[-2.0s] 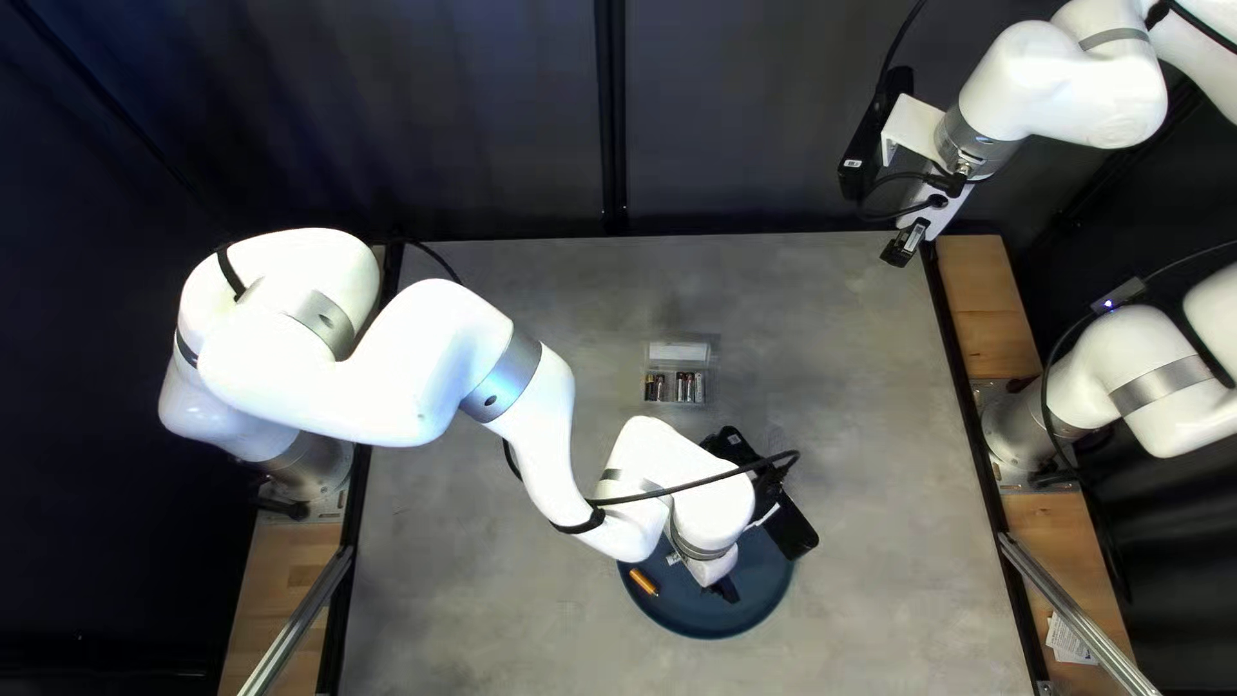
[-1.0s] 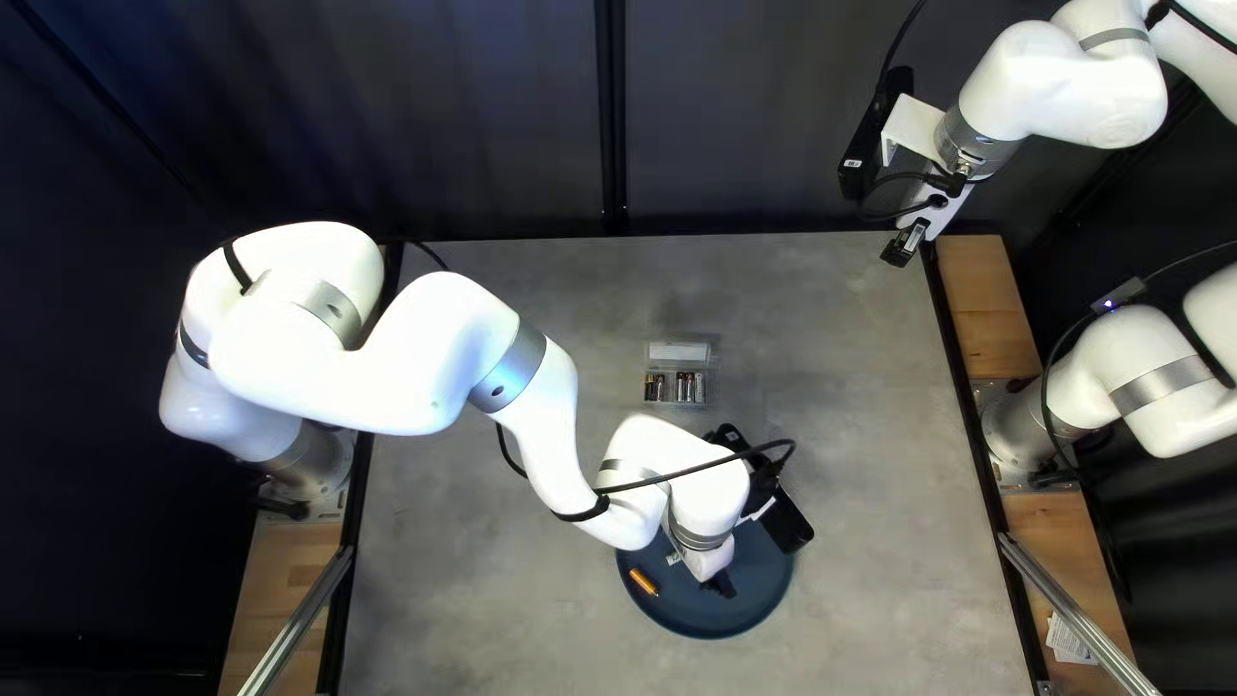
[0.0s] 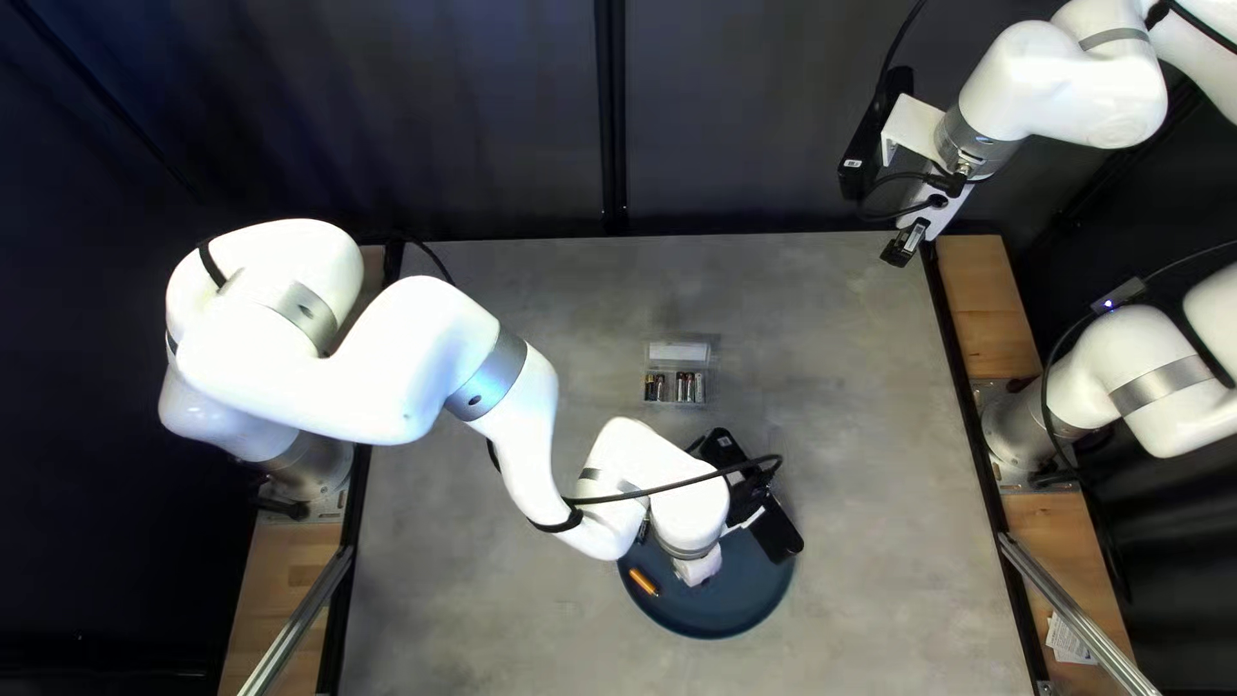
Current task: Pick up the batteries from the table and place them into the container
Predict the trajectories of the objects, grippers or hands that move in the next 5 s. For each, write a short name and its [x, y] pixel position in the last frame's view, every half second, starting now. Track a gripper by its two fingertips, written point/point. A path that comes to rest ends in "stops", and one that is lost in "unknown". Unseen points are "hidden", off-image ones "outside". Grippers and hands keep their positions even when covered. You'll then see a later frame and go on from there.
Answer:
silver battery: hidden [690, 580] [690, 578] [687, 575] [688, 553] hidden hidden hidden hidden hidden hidden
robot's left gripper: [682, 546]/[682, 546] [678, 529]/[717, 585] [699, 558]/[699, 558] [696, 553]/[696, 553] [695, 480]/[695, 480] [671, 380]/[671, 380] [667, 380]/[667, 380] [664, 374]/[664, 374] [668, 370]/[668, 370] [666, 369]/[666, 369] [634, 367]/[693, 374]

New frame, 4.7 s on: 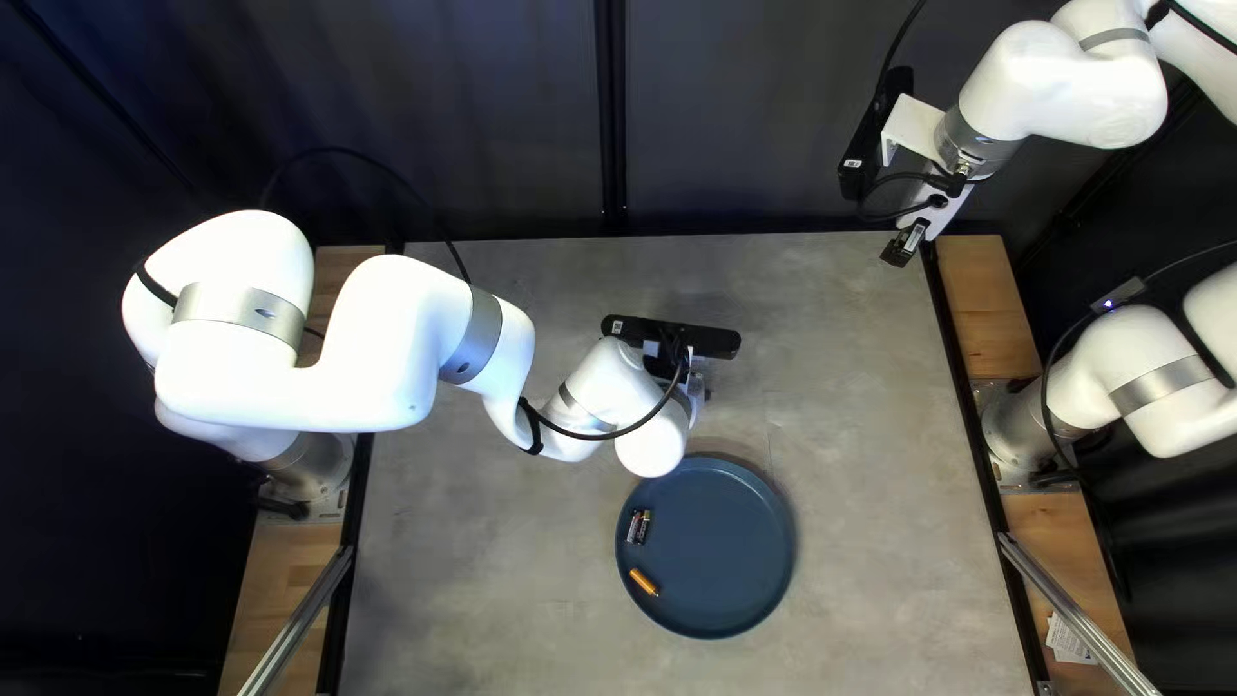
robot's left gripper: [637, 367]/[692, 374] [641, 374]/[701, 383] [627, 374]/[688, 376] [638, 455]/[699, 477] [649, 521]/[698, 568] [649, 535]/[692, 588] [645, 526]/[681, 582] [641, 506]/[667, 567] [650, 505]/[663, 569] [651, 505]/[664, 569] [650, 489]/[638, 553]

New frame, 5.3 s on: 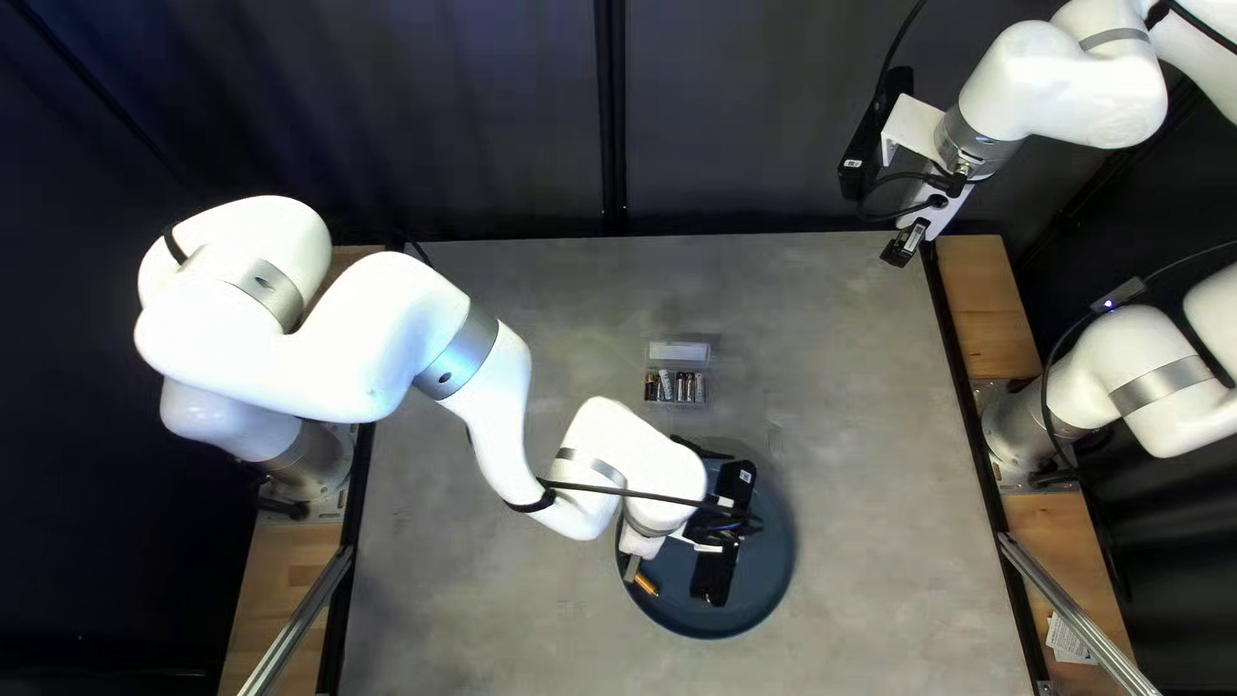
robot's left gripper: [650, 488]/[633, 549] [662, 495]/[643, 556] [663, 493]/[643, 553] [650, 522]/[650, 522] [656, 509]/[656, 509] [659, 387]/[659, 387] [658, 379]/[658, 379] [657, 379]/[657, 379] [658, 364]/[656, 384] [660, 344]/[658, 403] [653, 390]/[653, 390]

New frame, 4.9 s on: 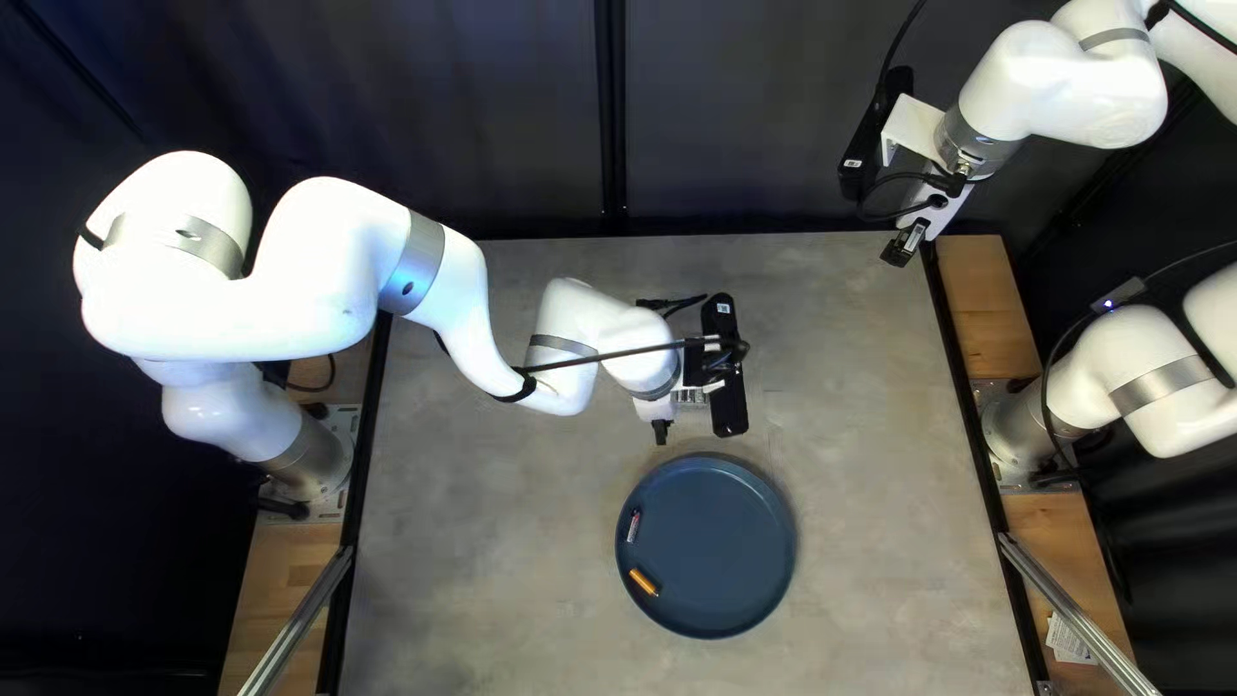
robot's left gripper: [658, 387]/[658, 387] [641, 392]/[641, 392] [616, 374]/[667, 409] [643, 367]/[643, 367] [638, 371]/[638, 371] [650, 367]/[650, 367] [650, 364]/[650, 364] stops

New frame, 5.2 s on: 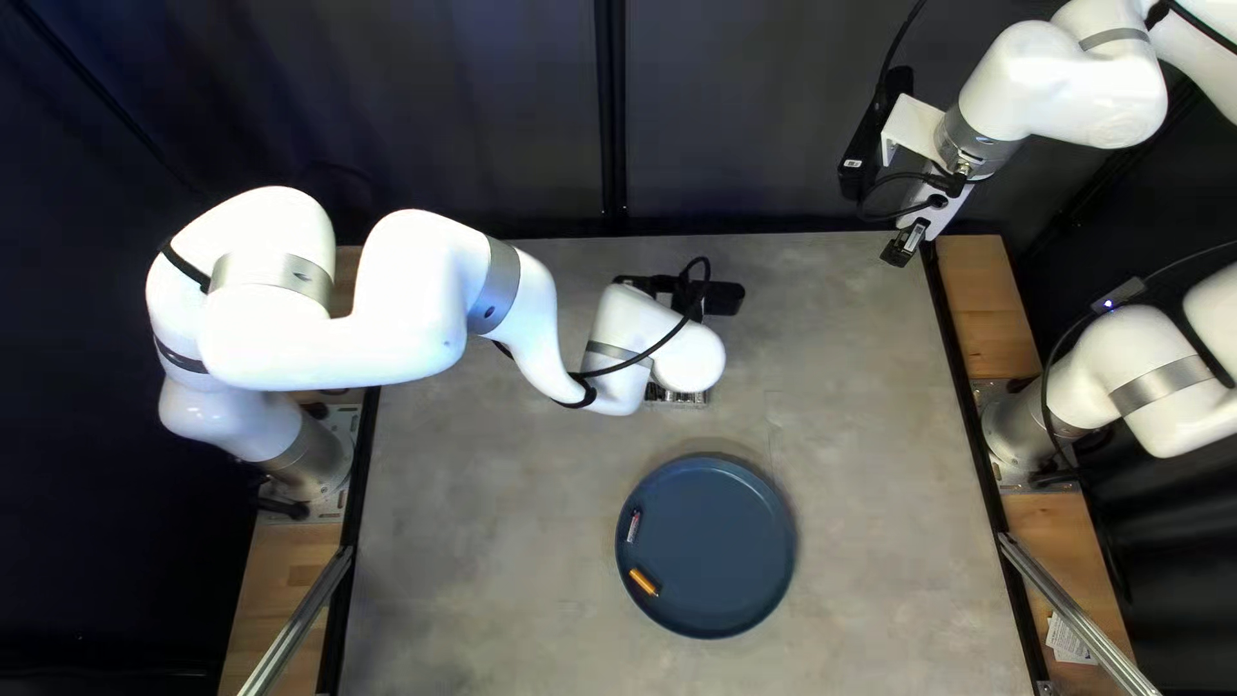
robot's left gripper: [656, 359]/[656, 359] [657, 361]/[657, 361] [659, 388]/[659, 388] [643, 460]/[698, 493] [646, 497]/[668, 559] [654, 501]/[661, 566] [644, 486]/[632, 550] [652, 491]/[635, 553] stops

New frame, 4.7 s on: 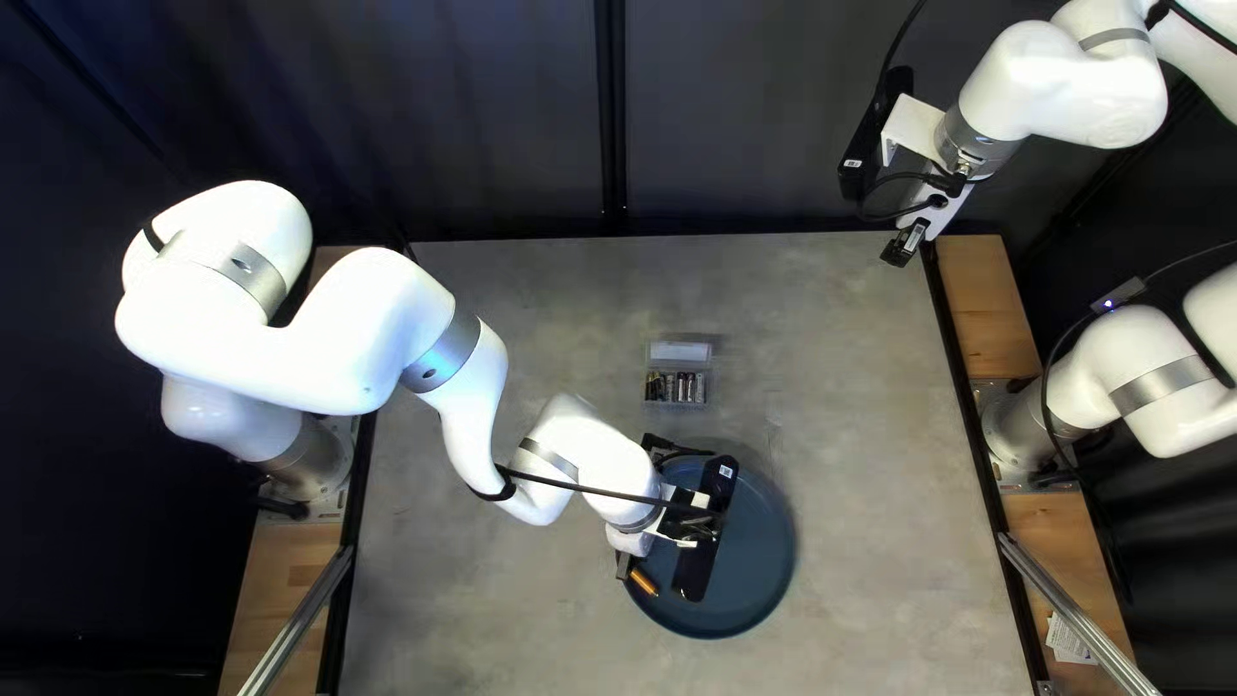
robot's left gripper: [654, 488]/[636, 549] [648, 507]/[643, 524] [646, 517]/[646, 517] [671, 449]/[671, 449] [668, 380]/[668, 380] [667, 378]/[667, 378] [673, 375]/[673, 375] [670, 372]/[670, 374] [664, 342]/[673, 398] [650, 383]/[671, 440] [650, 464]/[656, 531]

